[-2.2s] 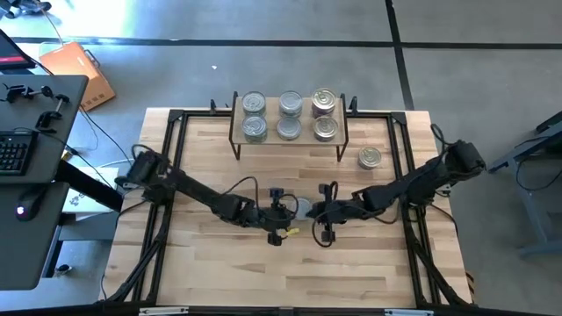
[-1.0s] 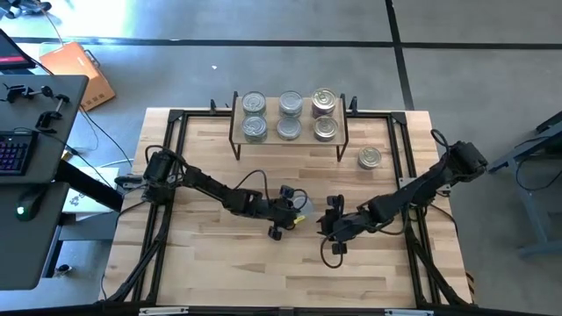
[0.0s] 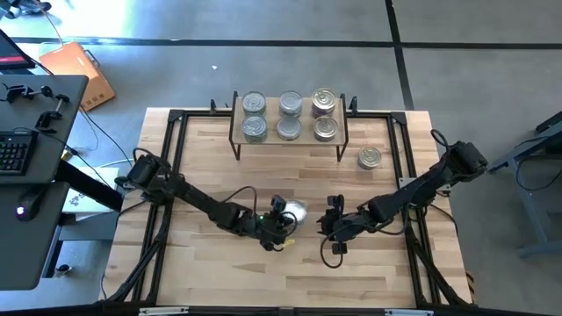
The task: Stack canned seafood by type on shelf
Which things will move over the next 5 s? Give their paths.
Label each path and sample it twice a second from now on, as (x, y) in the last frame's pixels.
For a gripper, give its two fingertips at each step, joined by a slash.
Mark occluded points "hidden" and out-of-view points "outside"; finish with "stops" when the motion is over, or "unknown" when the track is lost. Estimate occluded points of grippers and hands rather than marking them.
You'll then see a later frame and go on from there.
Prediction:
robot's right gripper: (318, 232)/(317, 223) (318, 232)/(318, 223) (318, 232)/(318, 223) (319, 232)/(318, 223) (319, 231)/(318, 223) (319, 231)/(318, 223) (318, 230)/(318, 221) (312, 227)/(312, 218) (312, 220)/(310, 203) (297, 222)/(295, 205) (298, 223)/(297, 206)

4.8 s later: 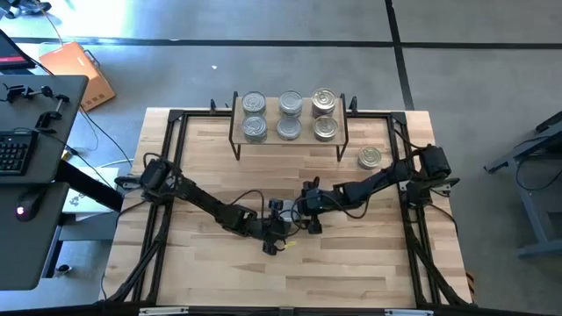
robot's left gripper: (291, 224)/(291, 224) (268, 215)/(268, 215) (275, 207)/(273, 218) (281, 215)/(278, 223) (286, 224)/(283, 234) (282, 223)/(279, 229) (285, 228)/(285, 228) (286, 225)/(286, 225) (287, 222)/(287, 222) (288, 217)/(288, 217) (290, 217)/(290, 217)
robot's right gripper: (296, 222)/(294, 205) (297, 223)/(296, 206) (298, 223)/(296, 207) (298, 222)/(297, 206) (304, 206)/(306, 190) (302, 221)/(302, 204) (321, 216)/(324, 198) (323, 215)/(326, 197) (322, 215)/(325, 196) (302, 228)/(298, 212) (299, 221)/(297, 205)

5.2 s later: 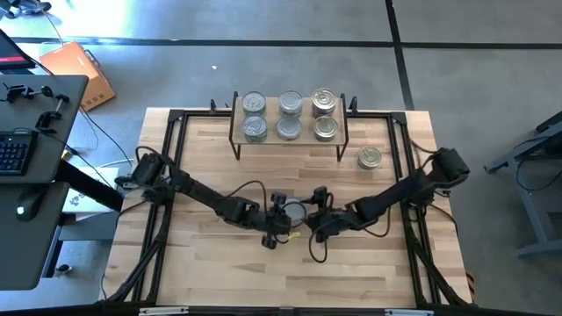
flat silver seafood can: (294, 211) (297, 209) (298, 208) (296, 206) (296, 204) (295, 187) (296, 163) (297, 139) stops
robot's left gripper: (291, 219)/(290, 222) (292, 214)/(289, 222) (293, 219)/(293, 219) (296, 216)/(296, 216) (297, 215)/(297, 215) (279, 211)/(279, 211) (253, 213)/(253, 213) (244, 210)/(244, 210) stops
robot's right gripper: (301, 219)/(300, 202) (304, 228)/(302, 211) (310, 235)/(305, 219) (307, 228)/(302, 213) (300, 214)/(299, 203) (300, 212)/(300, 206) (296, 164)/(297, 158) (294, 131)/(294, 124) (293, 133)/(292, 122) (297, 131)/(295, 121) (301, 131)/(299, 121)

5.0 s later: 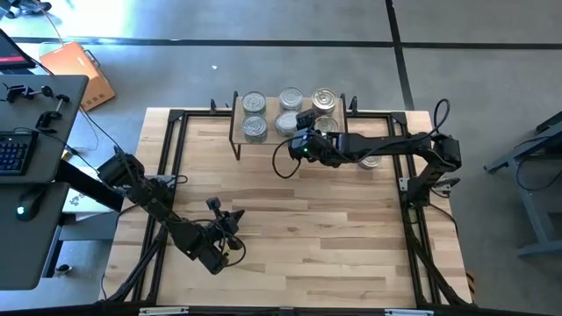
flat silver seafood can: (297, 139) (297, 140) (293, 157) (289, 183) (287, 191) (288, 190) (289, 192) (293, 202) (295, 193) (287, 135) (289, 118)
robot's left gripper: (244, 210)/(244, 210) (245, 211)/(245, 211) (245, 211)/(245, 211) (249, 217)/(249, 217) (265, 210)/(265, 211) (273, 195)/(274, 198) (281, 193)/(282, 197) (280, 207)/(281, 210) (265, 208)/(266, 211) stops
robot's right gripper: (301, 131)/(299, 121) (300, 130)/(298, 117) (297, 131)/(296, 116) (301, 197)/(296, 182) (309, 211)/(307, 197) (301, 201)/(300, 182) (293, 207)/(290, 187) (294, 217)/(292, 199) (297, 213)/(299, 194) (288, 148)/(296, 129) (288, 132)/(297, 113)

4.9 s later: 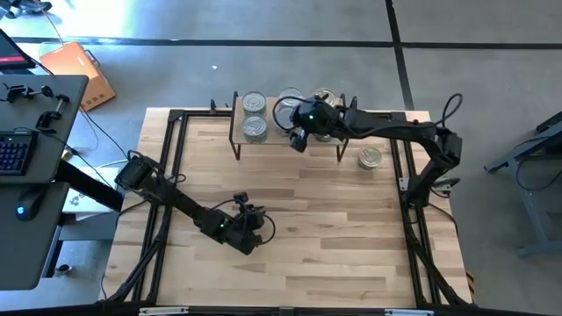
flat silver seafood can: (288, 118) (291, 117) (293, 118) (293, 119) (295, 123) (302, 132) (306, 137) (306, 136) (306, 135) (300, 136) (284, 126)
robot's right gripper: (288, 132)/(297, 114) (288, 131)/(298, 111) (293, 132)/(303, 113) (293, 130)/(302, 113) (298, 138)/(303, 118) (307, 163)/(304, 142) (309, 160)/(308, 142) (308, 151)/(306, 137) (309, 147)/(307, 139) (305, 147)/(304, 140) (288, 135)/(288, 127)

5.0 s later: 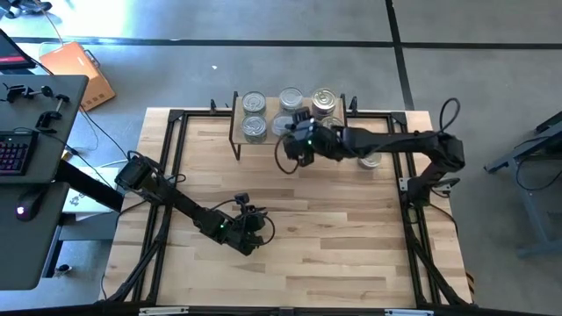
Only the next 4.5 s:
robot's right gripper: (288, 135)/(288, 127) (288, 130)/(288, 122) (289, 134)/(288, 118) (293, 134)/(293, 118) (293, 117)/(297, 100) (286, 100)/(291, 92) (289, 100)/(289, 100) (286, 105)/(286, 105) (285, 105)/(285, 104) (278, 124)/(278, 124)

